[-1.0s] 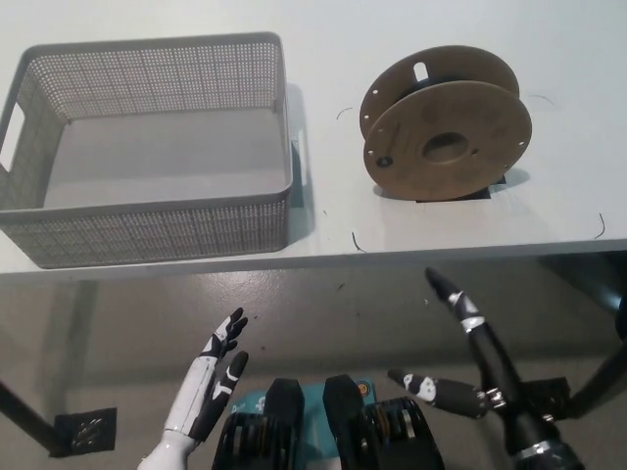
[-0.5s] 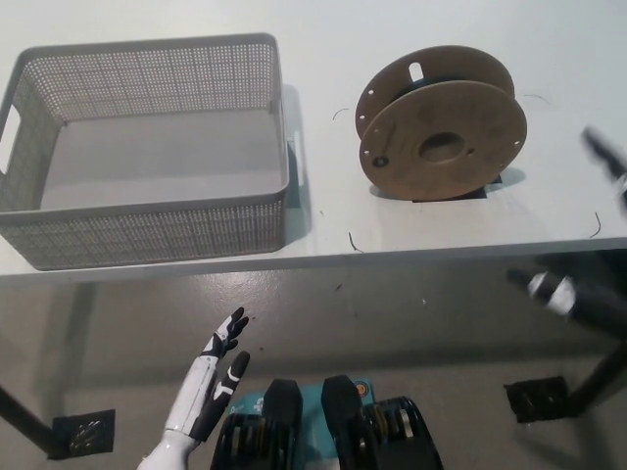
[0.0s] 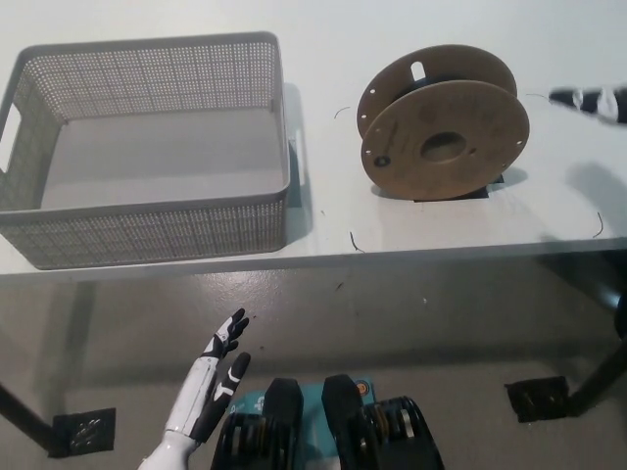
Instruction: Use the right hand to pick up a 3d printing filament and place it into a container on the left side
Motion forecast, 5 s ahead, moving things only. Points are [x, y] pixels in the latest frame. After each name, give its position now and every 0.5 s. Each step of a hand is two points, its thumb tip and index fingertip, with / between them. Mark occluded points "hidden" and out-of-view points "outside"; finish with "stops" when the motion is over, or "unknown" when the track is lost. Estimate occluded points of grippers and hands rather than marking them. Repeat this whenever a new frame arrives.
brown cardboard filament spool: [445, 122] [445, 122] [445, 122] [445, 122] [445, 122] [452, 121] [456, 114] [447, 107] [467, 117] [464, 125] [423, 86]
left robot hand: [246, 355]/[242, 310] [246, 357]/[242, 313] [248, 366]/[244, 321] [250, 372]/[247, 326] [252, 374]/[250, 327] [253, 372]/[251, 325] [252, 366]/[251, 319] [249, 360]/[248, 312] stops
right robot hand: [552, 96]/[625, 0] [499, 56]/[539, 0] [479, 54]/[483, 0] [462, 64]/[443, 0] [447, 103]/[415, 33] [451, 123]/[416, 55] [454, 114]/[436, 43] [435, 92]/[453, 25] [484, 88]/[519, 64] [504, 107]/[495, 147] [473, 85]/[431, 132]

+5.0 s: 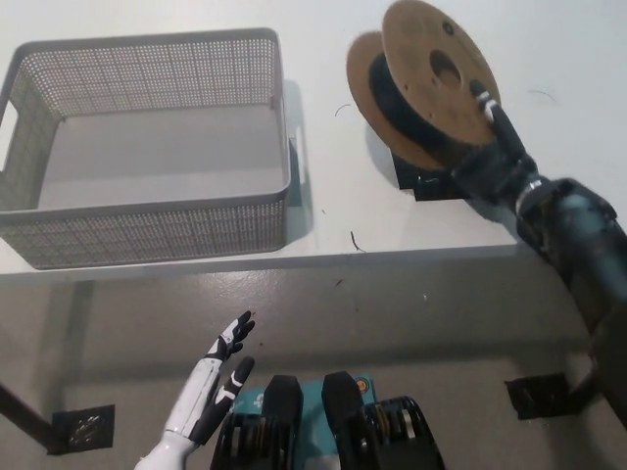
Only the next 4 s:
brown cardboard filament spool: [423, 86] [359, 11] [259, 21] [185, 104] [169, 152] [166, 162] stops
left robot hand: [249, 359]/[248, 312] [250, 359]/[249, 313] [249, 359]/[248, 312] [253, 356]/[251, 309] [260, 356]/[259, 309] [260, 356]/[258, 309] [260, 358]/[258, 313] [260, 362]/[258, 319] [261, 365]/[258, 323]
right robot hand: [473, 85]/[431, 132] [413, 0]/[381, 46] [295, 11]/[303, 19] [193, 50]/[232, 29] [137, 38]/[190, 5] outside outside [367, 128]/[402, 23] [355, 221]/[380, 57]

